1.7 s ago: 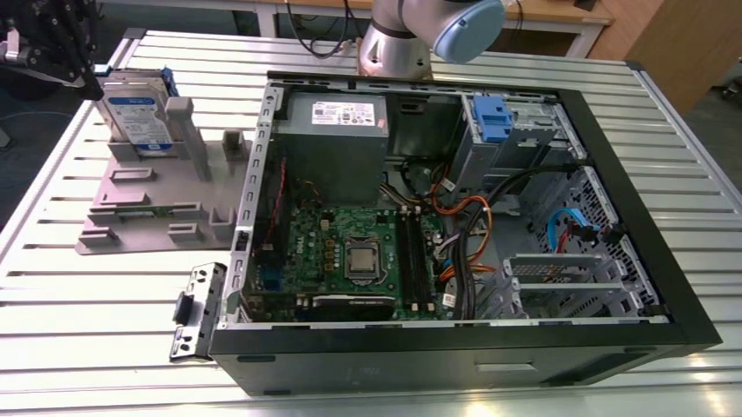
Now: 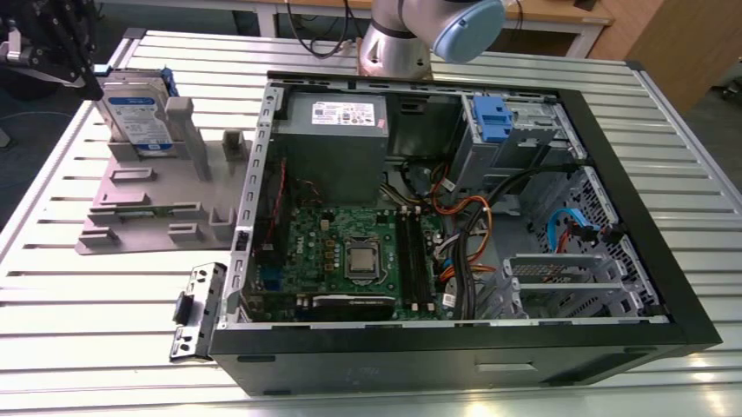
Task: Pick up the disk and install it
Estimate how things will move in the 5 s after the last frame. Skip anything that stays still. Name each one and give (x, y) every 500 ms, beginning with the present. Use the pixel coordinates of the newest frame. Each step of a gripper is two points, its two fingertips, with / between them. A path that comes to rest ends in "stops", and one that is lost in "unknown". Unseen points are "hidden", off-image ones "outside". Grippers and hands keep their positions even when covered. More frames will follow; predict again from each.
black robot gripper: (96, 100)/(100, 94) (96, 100)/(100, 94) (96, 100)/(100, 94) (96, 100)/(100, 94) (95, 101)/(100, 94) (93, 104)/(100, 93) (92, 107)/(102, 92) (90, 111)/(104, 90) (89, 115)/(106, 89) (90, 117)/(107, 91) (92, 120)/(109, 94)

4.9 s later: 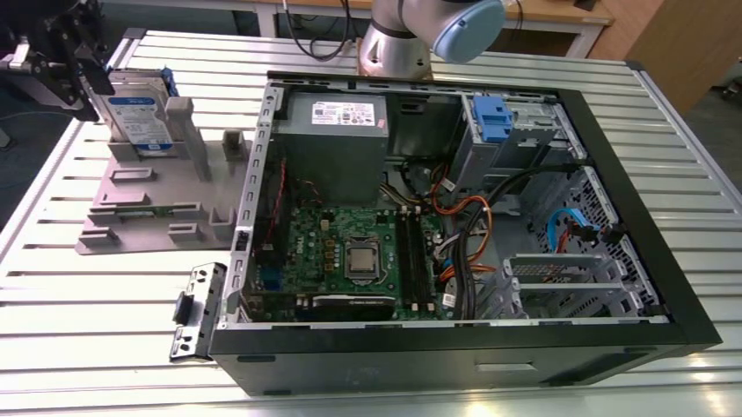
black robot gripper: (92, 120)/(109, 94) (93, 120)/(110, 93) (95, 118)/(111, 92) (97, 115)/(113, 89) (99, 112)/(114, 86) (100, 111)/(115, 85) (101, 110)/(116, 85) (101, 109)/(116, 84) stops

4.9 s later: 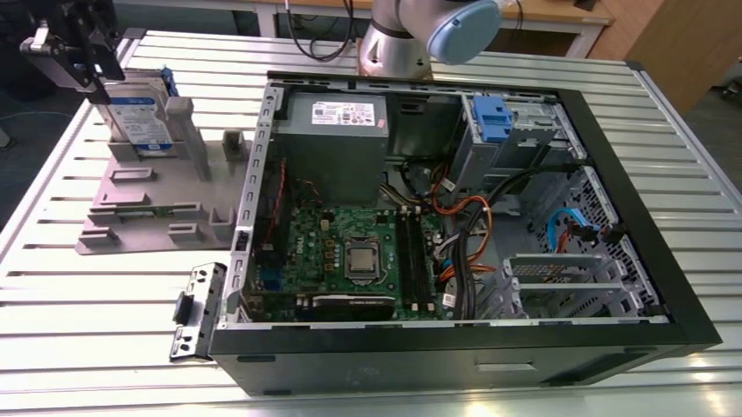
black robot gripper: (104, 104)/(119, 80) (104, 103)/(119, 79) (104, 101)/(118, 78) (106, 100)/(120, 78) (107, 98)/(121, 78) (109, 96)/(123, 78) (111, 94)/(126, 78) (113, 92)/(127, 75) (114, 89)/(124, 66) stops

